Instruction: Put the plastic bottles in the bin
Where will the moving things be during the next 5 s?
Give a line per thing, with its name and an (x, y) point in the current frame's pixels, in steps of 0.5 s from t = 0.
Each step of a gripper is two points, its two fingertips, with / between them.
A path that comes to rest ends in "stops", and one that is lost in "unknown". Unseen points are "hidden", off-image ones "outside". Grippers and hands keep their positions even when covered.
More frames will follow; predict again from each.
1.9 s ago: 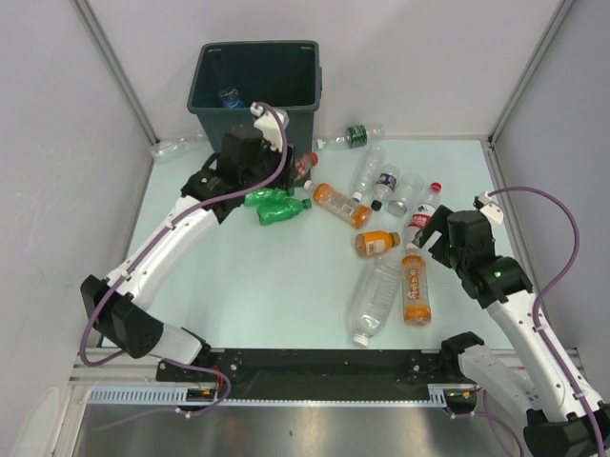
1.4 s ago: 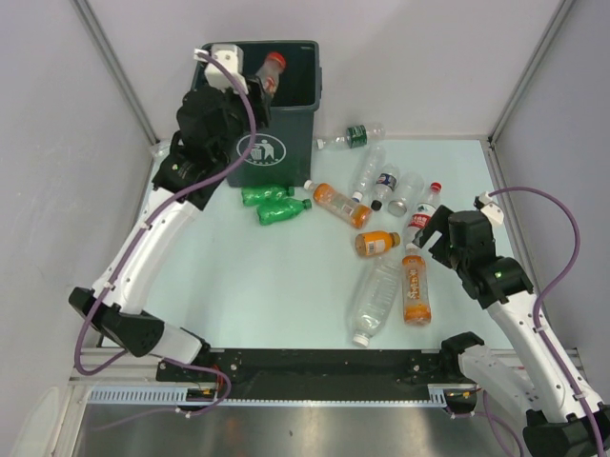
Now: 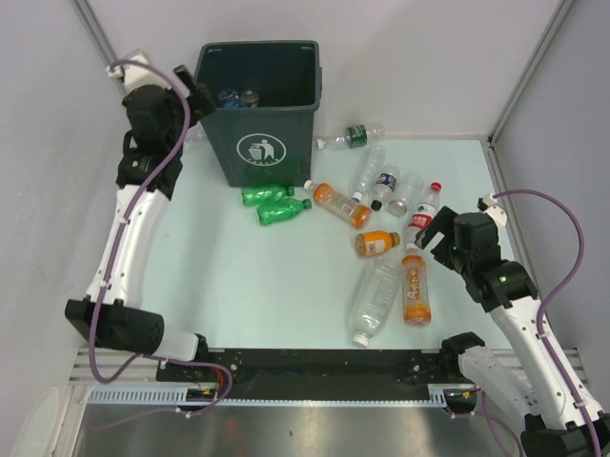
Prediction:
clear white-capped bottle: (178, 146) (178, 146) (178, 146) (178, 144) (178, 142) (179, 137) (179, 133) (178, 130) (171, 128) (144, 128) (128, 124)
robot's left gripper: (171, 106)/(204, 88) (142, 166)/(156, 136) (180, 172)/(179, 144) (182, 163)/(176, 138) (180, 156)/(172, 132) (179, 147)/(173, 124) (180, 138)/(175, 118) (181, 133)/(180, 130) (175, 135)/(175, 132) (137, 126)/(140, 118) (106, 148)/(112, 138)
robot's right gripper: (419, 234)/(449, 253) (418, 235)/(448, 254) (418, 229)/(448, 247) (422, 218)/(452, 238) (424, 216)/(453, 236) (428, 215)/(456, 236) (431, 216)/(459, 237) (430, 217)/(458, 238) (428, 216)/(456, 237) (429, 212)/(455, 234) (436, 222)/(464, 244)

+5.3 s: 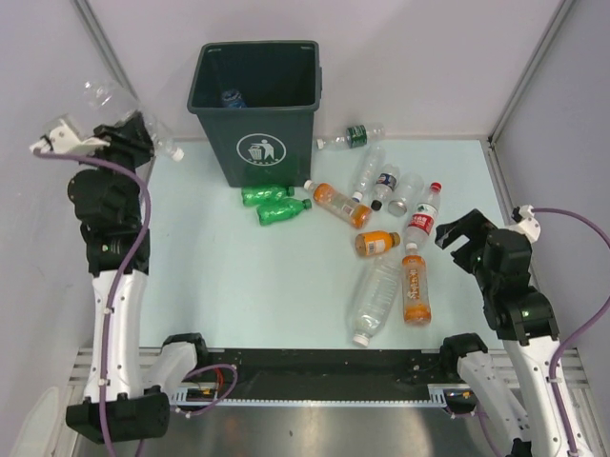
clear white-capped bottle: (131, 117) (176, 79) hidden hidden hidden hidden hidden hidden hidden hidden hidden
robot's left gripper: (126, 120)/(137, 113) (173, 78)/(184, 77) (180, 38)/(203, 32) (178, 52)/(209, 45) (188, 132)/(217, 126) (230, 203)/(251, 188) (269, 237)/(282, 211) (271, 233)/(281, 206) (273, 230)/(280, 204) (276, 214)/(278, 203) (270, 213)/(271, 211)
robot's right gripper: (440, 227)/(467, 248) (438, 229)/(465, 250) (435, 227)/(462, 248) (433, 228)/(460, 249) (430, 232)/(457, 253) (431, 242)/(460, 262) (434, 248)/(462, 269) stops

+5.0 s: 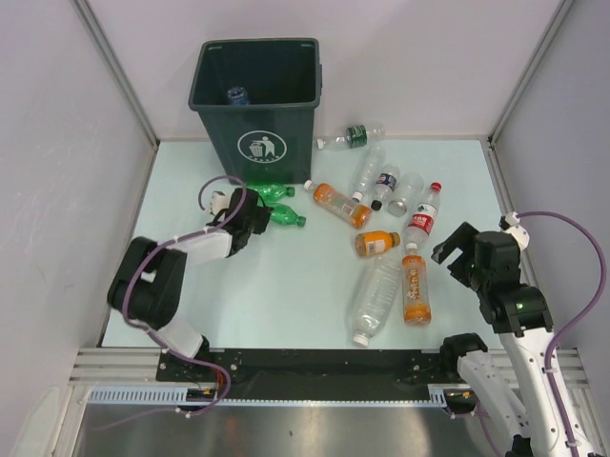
green plastic bottle: (276, 213) (260, 187) (243, 115) (233, 64) (248, 81) (250, 99) stops
tall orange-labelled bottle: (416, 286) (416, 286) (416, 286) (416, 286) (416, 286) (416, 286) (416, 286) (416, 286) (414, 286) (410, 284) (412, 266)
robot's left gripper: (270, 213)/(271, 211) (252, 190)/(255, 186) (236, 121)/(243, 118) (230, 73)/(239, 68) (218, 53)/(241, 36) (199, 68)/(230, 49) (195, 154)/(227, 143) (209, 218)/(240, 210) (203, 229)/(234, 222) stops
robot's right gripper: (437, 248)/(466, 270) (438, 248)/(467, 269) (438, 247)/(467, 268) (438, 245)/(466, 266) (436, 245)/(465, 266) (434, 246)/(462, 266) (434, 246)/(463, 267) (419, 263)/(447, 283) (401, 279)/(429, 294) (406, 283)/(421, 290) (412, 269)/(422, 273)

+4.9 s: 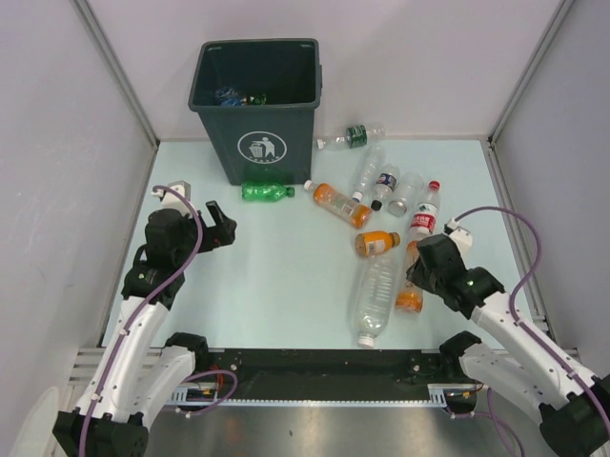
tall orange-labelled bottle: (413, 272) (402, 212) (353, 110) (323, 52) (293, 43) (294, 87) (307, 103) hidden hidden hidden hidden
red-labelled water bottle: (425, 215) (424, 216) (424, 216) (424, 216) (424, 216) (424, 216) (424, 216) (424, 216) (424, 216) (425, 214) (429, 198)
robot's right gripper: (411, 272)/(421, 277) (398, 215)/(409, 219) (349, 117)/(361, 117) (317, 54)/(330, 54) (285, 47)/(308, 46) (282, 54)/(319, 51) (325, 67)/(367, 67) (398, 134)/(436, 142) (432, 205)/(464, 218) (412, 218)/(440, 229) (410, 226)/(433, 235)

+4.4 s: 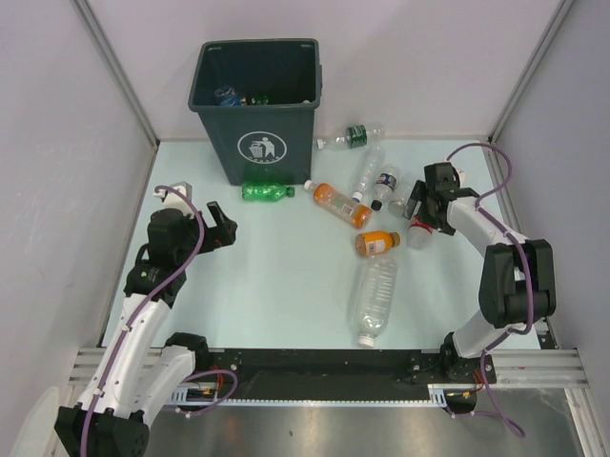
red-labelled water bottle: (424, 216) (428, 200) (432, 184) (415, 157) (362, 112) (309, 67) (273, 57) (277, 97) stops
robot's left gripper: (203, 231)/(234, 224) (203, 231)/(233, 223) (202, 231)/(233, 223) (202, 231)/(233, 223) (202, 230)/(233, 223) (202, 230)/(233, 223) (201, 230)/(232, 223) (201, 231)/(232, 223) (203, 231)/(234, 224) (226, 233)/(255, 232) (291, 256)/(317, 262)
robot's right gripper: (411, 218)/(440, 229) (410, 226)/(433, 235) (416, 214)/(435, 222) (409, 177)/(429, 184) (347, 102)/(368, 101) (294, 73)/(316, 69) (262, 81)/(288, 77) (263, 75)/(299, 70) (301, 64)/(345, 63) (375, 138)/(416, 143) (407, 214)/(442, 226)

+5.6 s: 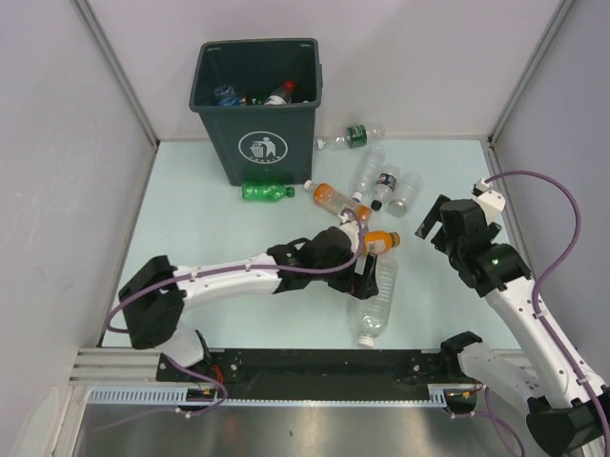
large clear ribbed bottle: (375, 300) (375, 300) (376, 300) (378, 299) (379, 299) (373, 295) (352, 258) (287, 145) (242, 48) (247, 76) (258, 89)
robot's left gripper: (349, 279)/(377, 291) (360, 292)/(389, 305) (364, 293)/(393, 305) (366, 293)/(396, 305) (366, 294)/(396, 310) (350, 298)/(376, 312) (342, 262)/(372, 276) (260, 131)/(295, 130) (221, 38)/(254, 28) (215, 37)/(247, 25) (202, 32)/(237, 19)
robot's right gripper: (427, 224)/(460, 242) (433, 229)/(466, 247) (437, 231)/(469, 250) (437, 232)/(470, 251) (441, 231)/(473, 251) (443, 234)/(474, 254) (440, 238)/(472, 257) (441, 235)/(472, 255) (438, 228)/(467, 249) (432, 224)/(461, 244) (430, 224)/(459, 243)

